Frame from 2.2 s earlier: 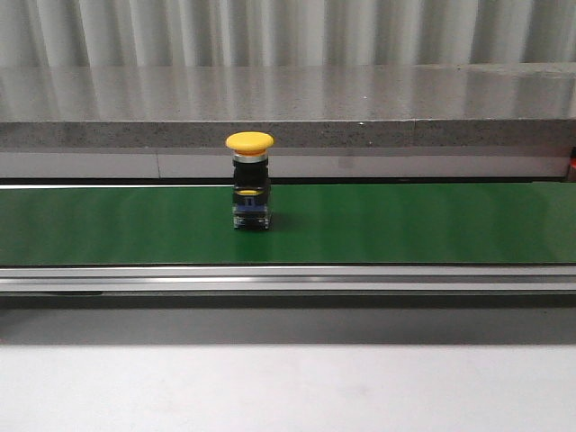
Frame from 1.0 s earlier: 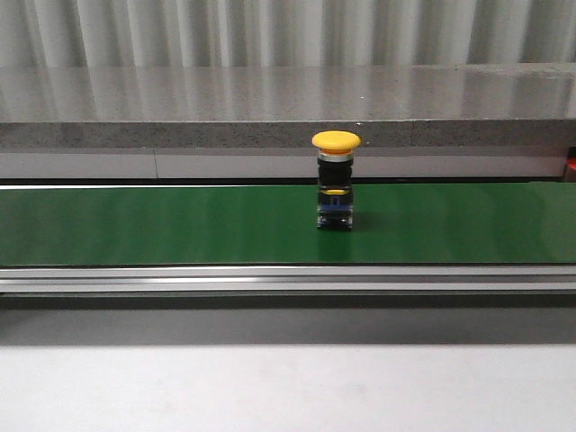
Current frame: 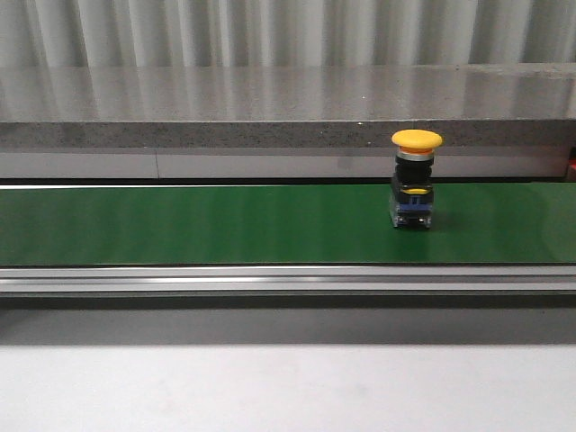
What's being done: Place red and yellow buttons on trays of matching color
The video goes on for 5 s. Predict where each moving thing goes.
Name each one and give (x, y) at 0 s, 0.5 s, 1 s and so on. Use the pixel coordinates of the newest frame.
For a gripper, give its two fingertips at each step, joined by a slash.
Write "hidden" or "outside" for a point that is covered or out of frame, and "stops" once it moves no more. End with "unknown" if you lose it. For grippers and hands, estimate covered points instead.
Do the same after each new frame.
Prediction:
yellow push button: (415, 178) (452, 178) (484, 178) (513, 167) (558, 125) hidden hidden hidden hidden hidden hidden
right gripper: outside (485, 99)/(554, 119) (480, 141)/(533, 154) (489, 162)/(528, 169) (535, 117)/(572, 125) outside outside outside outside outside outside

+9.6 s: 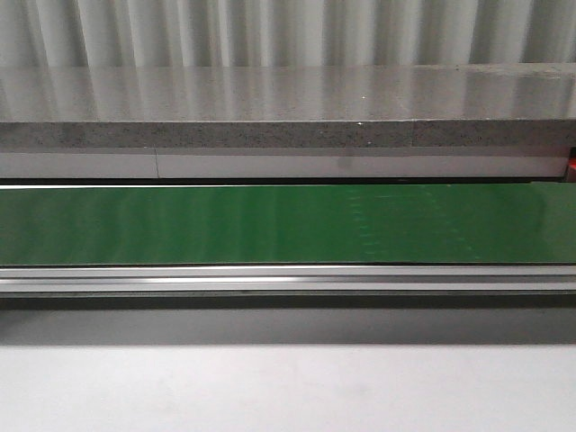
red push button: hidden hidden hidden hidden hidden hidden hidden (2, 180) (14, 177) (35, 173) (67, 171)

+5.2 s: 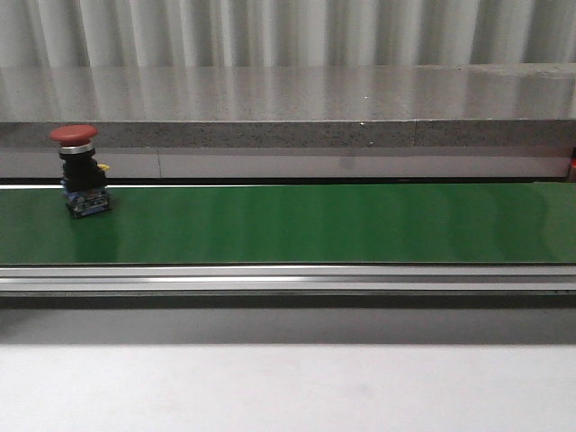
red push button: (81, 171) (117, 171) (151, 171) (184, 171) (217, 171) (250, 170) (282, 170) (315, 170) (348, 169) (382, 168) (416, 168)
yellow push button: hidden hidden hidden hidden hidden hidden hidden (23, 187) (54, 187) (89, 186) (125, 185)
right gripper: outside outside outside outside outside outside outside outside outside (436, 120)/(500, 110) (405, 156)/(459, 146)

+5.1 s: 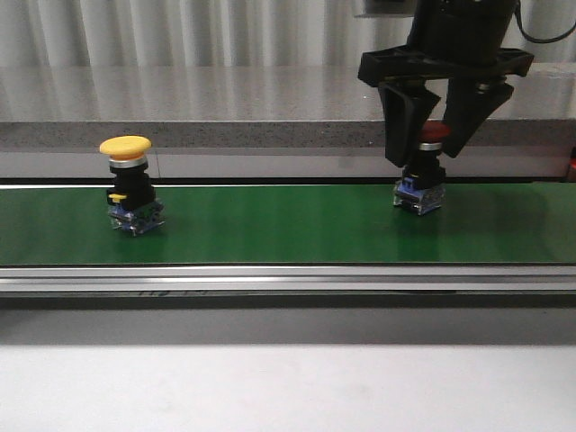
red push button: (423, 167) (478, 130) hidden hidden hidden hidden hidden hidden hidden hidden hidden
yellow push button: (132, 185) (168, 185) (204, 185) (239, 185) (277, 185) (310, 185) (346, 184) (383, 184) (420, 183) (458, 183) (495, 182)
right gripper: (397, 165)/(449, 155) (458, 124)/(490, 125) outside outside outside outside outside outside outside outside (500, 129)/(562, 128)

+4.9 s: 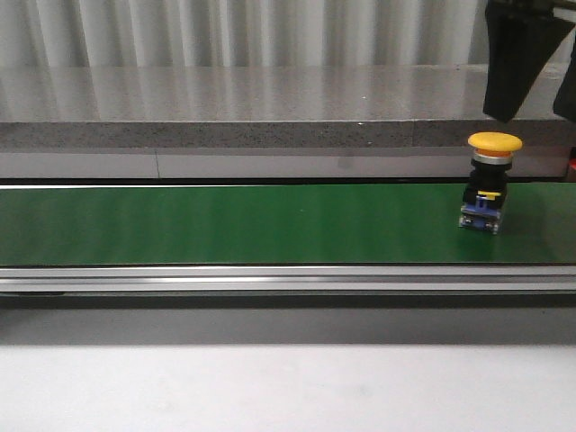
yellow push button: (489, 183) (521, 181) (560, 104) hidden hidden hidden hidden hidden hidden hidden hidden
right gripper: (499, 120)/(566, 118) (507, 168)/(545, 166) (543, 87)/(574, 87) outside outside outside outside outside outside outside outside

